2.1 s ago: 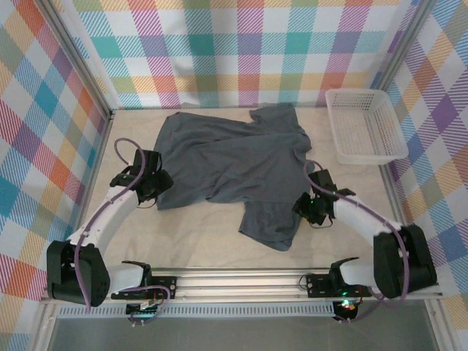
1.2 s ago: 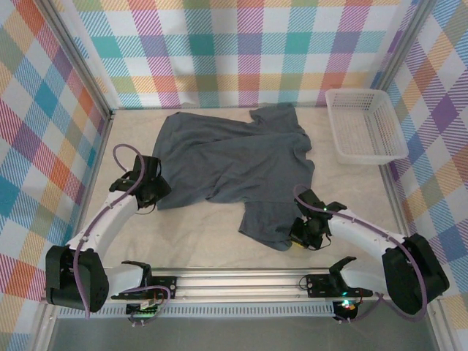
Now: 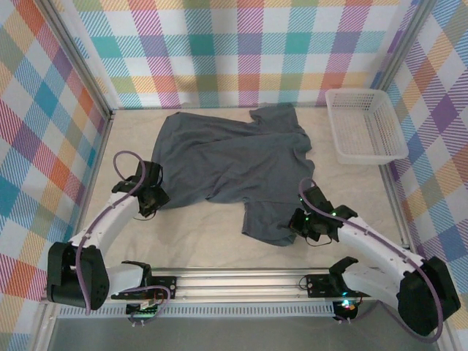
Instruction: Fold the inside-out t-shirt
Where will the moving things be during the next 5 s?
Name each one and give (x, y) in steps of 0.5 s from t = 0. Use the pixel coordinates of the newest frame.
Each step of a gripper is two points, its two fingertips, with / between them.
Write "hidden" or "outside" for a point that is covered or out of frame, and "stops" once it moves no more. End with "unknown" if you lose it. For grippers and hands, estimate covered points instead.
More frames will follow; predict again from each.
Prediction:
robot's left gripper: (150, 207)/(161, 200) (165, 205)/(166, 204) (155, 225)/(161, 219) (151, 218)/(162, 210) (160, 215)/(170, 207) (163, 212)/(167, 209) (162, 199)/(162, 199) (158, 192)/(163, 188) (155, 214)/(161, 208) (159, 216)/(165, 210) (162, 214)/(165, 211)
robot's right gripper: (292, 227)/(292, 227) (293, 227)/(293, 228) (298, 229)/(298, 229) (311, 230)/(311, 230) (310, 229)/(310, 229) (309, 229)/(310, 229) (309, 229)/(310, 229) (309, 229)/(310, 229) (307, 228)/(307, 228) stops

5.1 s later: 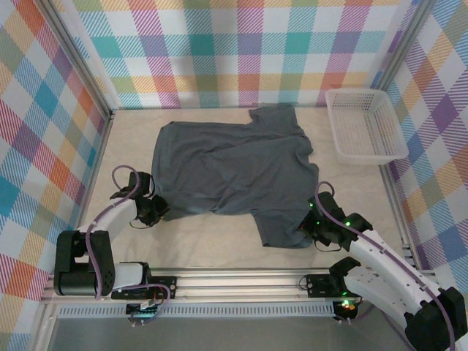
dark grey t-shirt: (242, 173) (242, 167) (230, 134) (239, 129) (236, 125) (238, 126) (242, 151) (244, 171) (244, 183) (242, 184) (241, 185)
robot's left gripper: (163, 215)/(165, 212) (159, 192)/(159, 192) (73, 81)/(73, 81) (94, 50)/(94, 50) (100, 30)/(100, 30) (151, 137)/(152, 137) (159, 190)/(159, 190) (142, 198)/(150, 190) (184, 162)/(184, 162) (179, 149)/(180, 149) (170, 156)/(176, 151)
robot's right gripper: (306, 227)/(306, 227) (310, 204)/(310, 204) (371, 81)/(371, 81) (383, 9)/(383, 9) outside (305, 119)/(305, 119) (311, 180)/(311, 180) (326, 195)/(334, 205) (300, 174)/(300, 175) (293, 199)/(293, 199) (322, 205)/(328, 211)

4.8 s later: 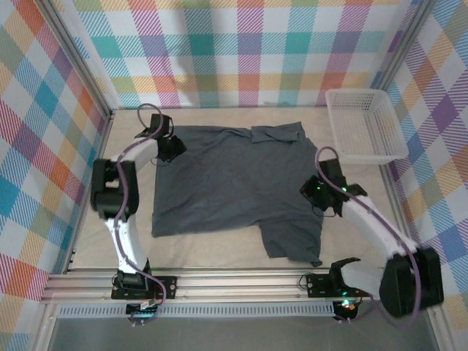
dark grey t-shirt: (241, 185) (241, 185) (242, 185) (243, 184) (244, 184) (244, 184) (244, 185) (246, 187) (246, 181) (245, 175) (245, 175)
robot's left gripper: (176, 153)/(181, 149) (165, 186)/(176, 179) (149, 209)/(170, 196) (145, 230)/(161, 215) (152, 243)/(161, 232) (155, 237)/(162, 229) (157, 236)/(157, 236) (151, 229)/(151, 229) (155, 203)/(155, 202) (156, 194)/(156, 194) (148, 187)/(158, 177)
robot's right gripper: (305, 190)/(308, 194) (313, 220)/(320, 226) (318, 219)/(327, 226) (326, 215)/(326, 215) (327, 217)/(327, 217) (327, 217)/(327, 217) (327, 219)/(327, 219) (328, 231)/(328, 231) (325, 205)/(325, 205) (321, 189)/(322, 189) (324, 188)/(333, 196)

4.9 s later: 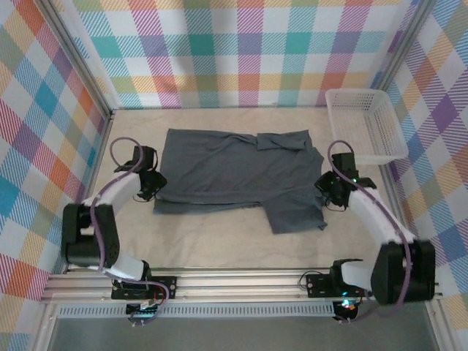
dark grey t-shirt: (245, 175) (245, 175) (242, 173) (240, 171) (236, 192) (234, 202) (234, 202) (234, 200) (236, 197) stops
robot's left gripper: (151, 192)/(159, 184) (163, 188)/(175, 180) (168, 189)/(180, 180) (179, 170)/(180, 170) (176, 189)/(176, 189) (169, 184)/(179, 177) (170, 177)/(183, 171) (170, 182)/(183, 176) (169, 186)/(182, 180) (168, 188)/(182, 181) (162, 166)/(175, 158)
robot's right gripper: (322, 185)/(331, 193) (316, 222)/(321, 226) (302, 167)/(302, 168) (313, 179)/(314, 179) (322, 204)/(322, 204) (299, 179)/(305, 181) (267, 164)/(277, 162) (272, 134)/(273, 134) (287, 140)/(299, 139) (291, 145)/(303, 145) (292, 147)/(297, 147)

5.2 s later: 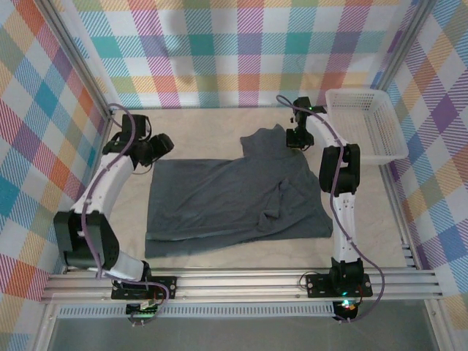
dark grey t-shirt: (237, 196) (237, 197) (237, 197) (237, 197) (237, 197) (239, 206) (240, 208) stops
robot's left gripper: (154, 155)/(167, 146) (150, 163)/(162, 155) (155, 164)/(163, 159) (157, 161)/(158, 161) (152, 162)/(152, 162) (151, 182)/(151, 182) (149, 188)/(153, 184) (148, 177)/(160, 168) (158, 183)/(173, 174) (159, 185)/(174, 176) (163, 185)/(178, 177)
robot's right gripper: (294, 147)/(294, 147) (295, 136)/(296, 136) (294, 140)/(294, 140) (300, 139)/(300, 139) (303, 143)/(303, 143) (310, 170)/(311, 170) (311, 173)/(316, 175) (302, 150)/(315, 154) (300, 159)/(300, 159) (310, 166)/(310, 166) (289, 173)/(303, 178)

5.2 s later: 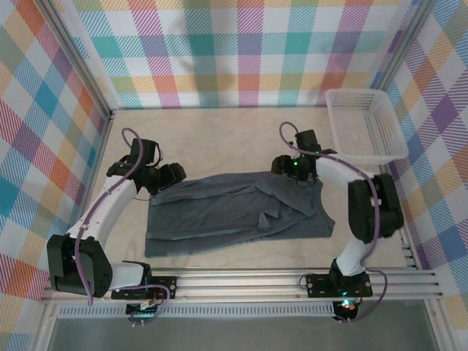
dark grey t-shirt: (238, 211) (238, 210) (238, 210) (231, 204) (221, 196) (213, 189) (213, 189) (211, 188) (211, 187) (213, 191) (215, 197)
robot's left gripper: (166, 185)/(182, 177) (164, 186)/(180, 178) (176, 186)/(182, 184) (199, 197)/(199, 197) (209, 153)/(209, 153) (204, 147)/(211, 144) (176, 194)/(190, 185) (182, 240)/(199, 229) (195, 243)/(209, 233) (202, 238)/(206, 235) (202, 251)/(202, 251)
robot's right gripper: (275, 169)/(289, 173) (274, 178)/(274, 178) (282, 192)/(293, 196) (293, 191)/(294, 191) (284, 190)/(284, 190) (244, 206)/(247, 206) (264, 214)/(276, 216) (260, 225)/(260, 226) (257, 224)/(257, 224) (258, 224)/(259, 224) (273, 234)/(273, 234)

